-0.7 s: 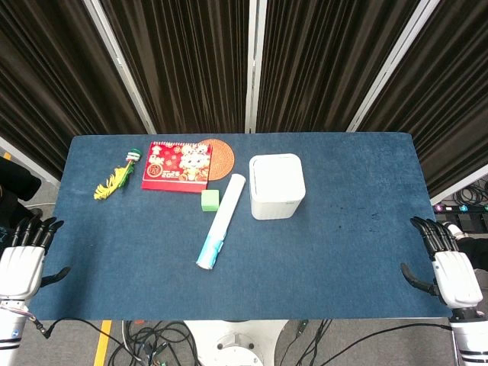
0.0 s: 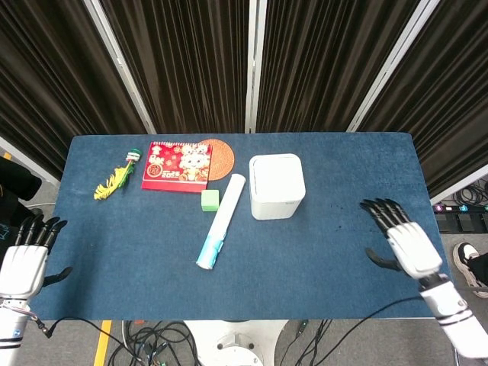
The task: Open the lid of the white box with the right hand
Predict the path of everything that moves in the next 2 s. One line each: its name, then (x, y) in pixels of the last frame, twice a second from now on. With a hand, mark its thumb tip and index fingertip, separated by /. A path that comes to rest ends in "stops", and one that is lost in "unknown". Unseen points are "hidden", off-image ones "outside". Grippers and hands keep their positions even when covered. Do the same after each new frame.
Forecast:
right robot hand: (366, 249)/(361, 204) (321, 228)/(308, 194) (296, 212)/(282, 186) (336, 216)/(329, 176) (388, 249)/(396, 205)

